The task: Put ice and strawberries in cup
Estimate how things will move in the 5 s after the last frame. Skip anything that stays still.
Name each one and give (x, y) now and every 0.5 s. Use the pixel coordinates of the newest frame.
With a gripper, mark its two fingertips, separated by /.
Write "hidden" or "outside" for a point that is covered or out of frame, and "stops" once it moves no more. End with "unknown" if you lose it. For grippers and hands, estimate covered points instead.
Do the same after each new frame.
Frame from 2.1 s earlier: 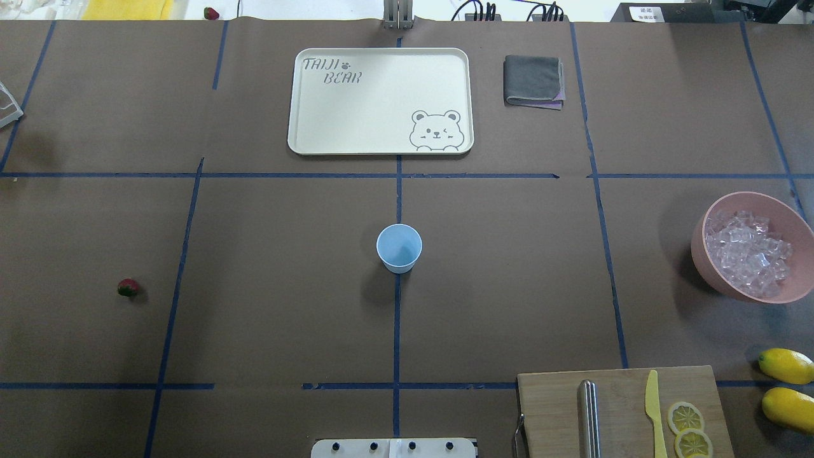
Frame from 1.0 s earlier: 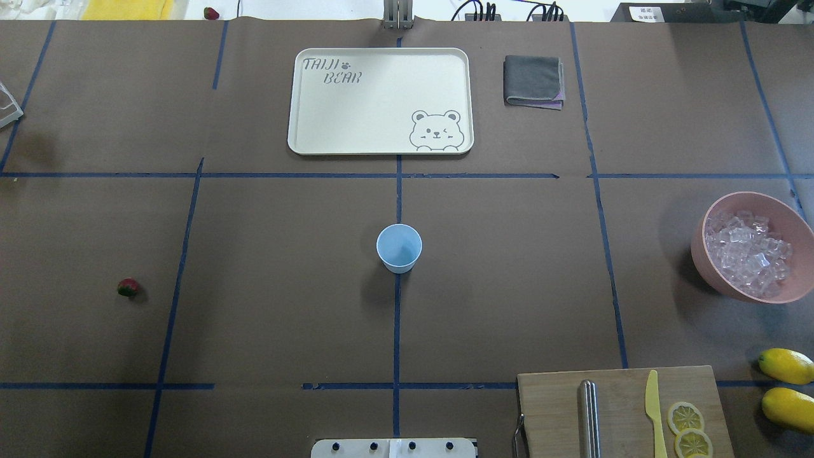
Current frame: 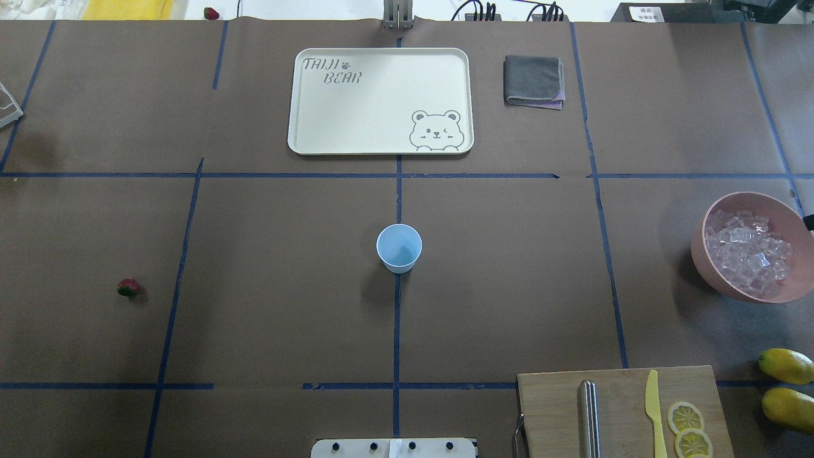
clear ice cube: (755, 268) (755, 268) (755, 268) (755, 268) (750, 253) (744, 236) (738, 219) (630, 199) (494, 207) (419, 235) hidden
robot's right gripper: (799, 226)/outside (757, 246)/(801, 239) (743, 261)/(785, 251) (739, 267)/(778, 258) (744, 269)/(772, 262) (751, 262)/(762, 260) (729, 219)/(741, 217) (617, 198)/(629, 196) (460, 210)/(473, 209) (402, 237)/(415, 237) (397, 247)/(410, 246)

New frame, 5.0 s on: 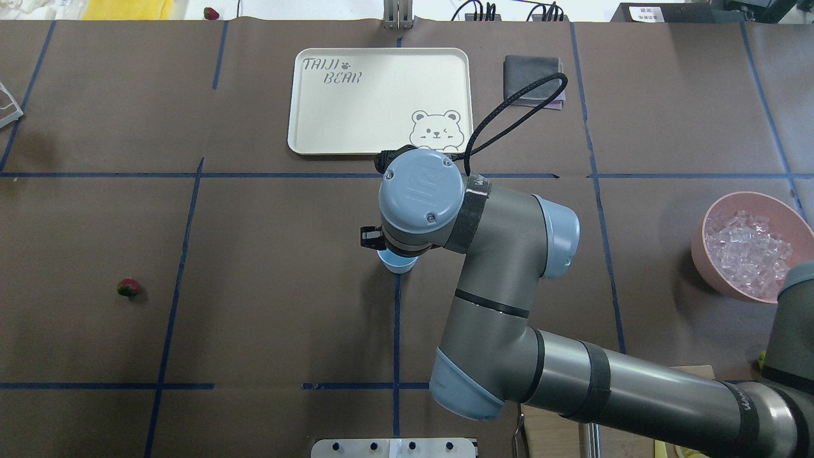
robot's right gripper: (397, 247)/(410, 246) (386, 245)/(420, 244) (382, 238)/(434, 236) (458, 208)/(511, 203) (601, 192)/(651, 177) (727, 205)/(772, 185) (736, 219)/(780, 201) (722, 236)/(766, 219) (723, 241)/(762, 225) (724, 240)/(755, 228) (730, 236)/(745, 230)

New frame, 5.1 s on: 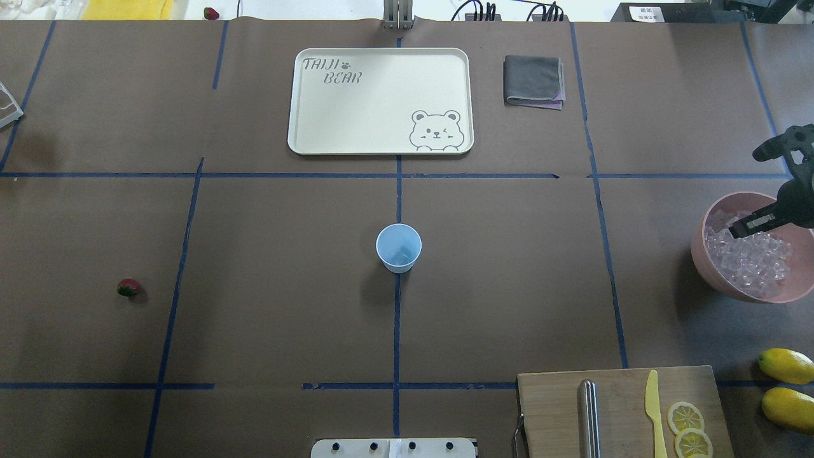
clear ice cube: (744, 240) (690, 212) (631, 187) (490, 212) (412, 241) (398, 248) stops
robot's right gripper: (732, 232)/(747, 226) (728, 201)/(744, 196) (616, 184)/(633, 181) (482, 210)/(500, 209) (393, 238)/(411, 238) (386, 244)/(403, 245) (377, 241)/(421, 240) (413, 221)/(467, 218) (547, 200)/(598, 187) (689, 203)/(736, 187) (736, 222)/(782, 206)

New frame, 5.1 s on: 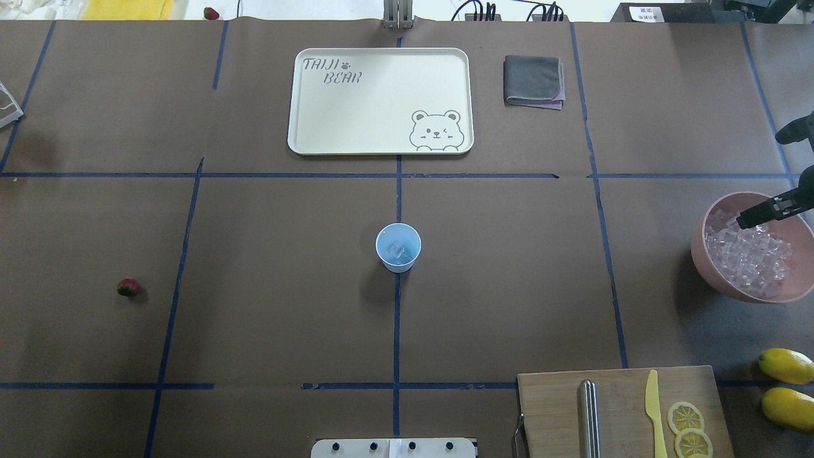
clear ice cube: (771, 254) (771, 254) (771, 254) (771, 254) (771, 254) (771, 254) (771, 254) (772, 247) (766, 219) (682, 204) (594, 189)
robot's right gripper: (740, 223)/(785, 208) (745, 232)/(789, 216) (746, 243)/(787, 229) (752, 248)/(792, 234) (752, 249)/(787, 237) (751, 250)/(785, 239) (761, 250)/(776, 244) (762, 243)/(777, 237) (755, 215)/(771, 210) (715, 178)/(733, 176) (597, 173)/(615, 171)

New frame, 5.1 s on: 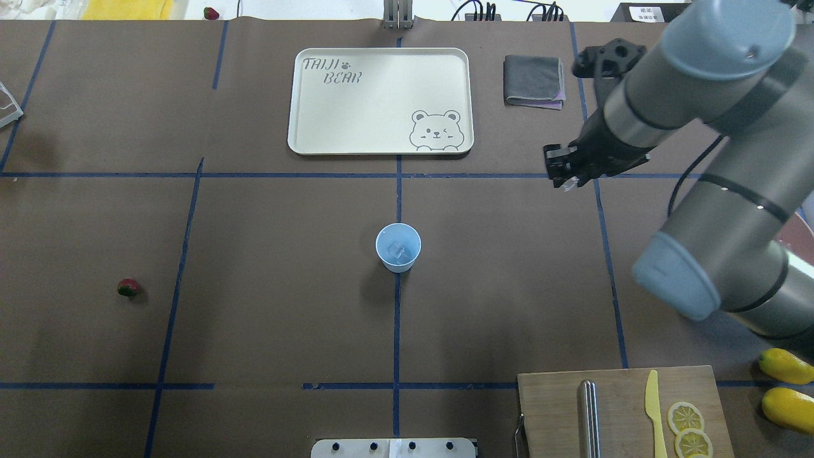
clear ice cube: (568, 184) (466, 211) (403, 232) (401, 244) (400, 252) stops
robot's left gripper: outside outside outside outside outside outside outside outside outside outside/(52, 202) (49, 217)/(103, 225)
robot's right gripper: (557, 183)/(576, 181) (449, 210)/(468, 210) (395, 229)/(414, 229) (392, 245)/(409, 245) (389, 246)/(408, 246) (379, 242)/(424, 242) (394, 200)/(448, 200) (512, 139)/(564, 128) (714, 99)/(763, 78) outside outside

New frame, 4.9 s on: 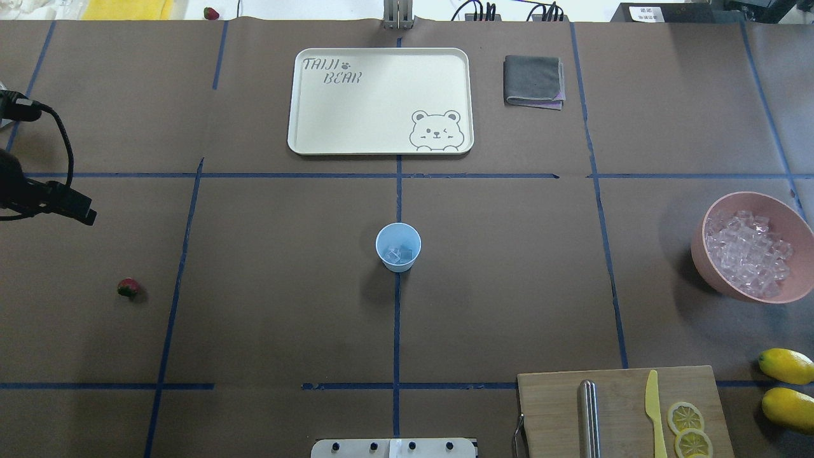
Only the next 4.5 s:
red strawberry: (128, 288) (128, 288) (128, 288) (128, 288) (128, 288) (128, 288) (131, 286) (135, 282) (171, 266) (214, 249)
robot's left gripper: (38, 211)/(92, 219) (84, 233)/(133, 238) (91, 257)/(138, 262) (101, 271)/(147, 274) (105, 279)/(151, 282) (110, 282)/(149, 284) (128, 281)/(143, 283) (131, 278)/(148, 279) (155, 264)/(174, 266) (250, 232)/(269, 233)

